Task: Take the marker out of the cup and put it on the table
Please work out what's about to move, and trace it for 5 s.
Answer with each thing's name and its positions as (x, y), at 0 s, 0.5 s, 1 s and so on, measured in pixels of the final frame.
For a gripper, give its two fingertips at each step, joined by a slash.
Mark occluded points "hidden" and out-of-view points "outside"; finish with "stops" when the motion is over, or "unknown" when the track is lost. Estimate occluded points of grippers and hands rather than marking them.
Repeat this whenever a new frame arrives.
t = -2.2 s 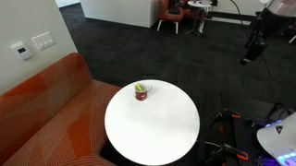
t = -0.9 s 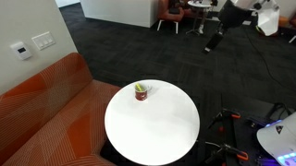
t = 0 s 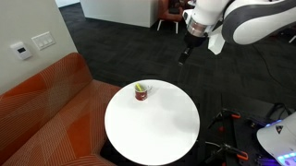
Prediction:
gripper: (187, 53)/(180, 64) (187, 53)/(180, 64) (177, 59)/(170, 71) (165, 66)/(158, 77) (157, 74)/(149, 83) (151, 76)/(143, 85) (150, 76)/(142, 84) (148, 79)/(139, 87) (146, 80)/(137, 88) (145, 83)/(138, 89) (144, 85)/(138, 90)

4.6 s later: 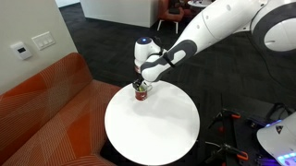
yellow marker: (141, 90) (141, 90) (141, 90) (140, 90) (140, 90) (140, 88) (139, 84) (137, 78) (138, 79) (140, 79) (142, 89)
gripper: (145, 84)/(138, 89) (144, 85)/(138, 90) (142, 86)/(137, 91) (141, 88)/(138, 91) (139, 89)/(137, 90) (139, 87)/(137, 88) (140, 82)/(138, 83) (137, 76)/(135, 77) (134, 70)/(132, 72) (138, 75)/(136, 77) (144, 85)/(143, 88)

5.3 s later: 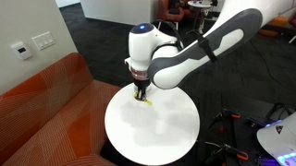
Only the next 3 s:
yellow marker: (143, 100) (139, 113) (141, 118) (142, 122) (143, 125) (143, 127) (142, 128)
gripper: (142, 97)/(141, 100) (138, 110)/(138, 113) (140, 115)/(140, 119) (140, 119)/(140, 122) (141, 121)/(140, 126) (138, 114)/(137, 128) (133, 108)/(129, 122)

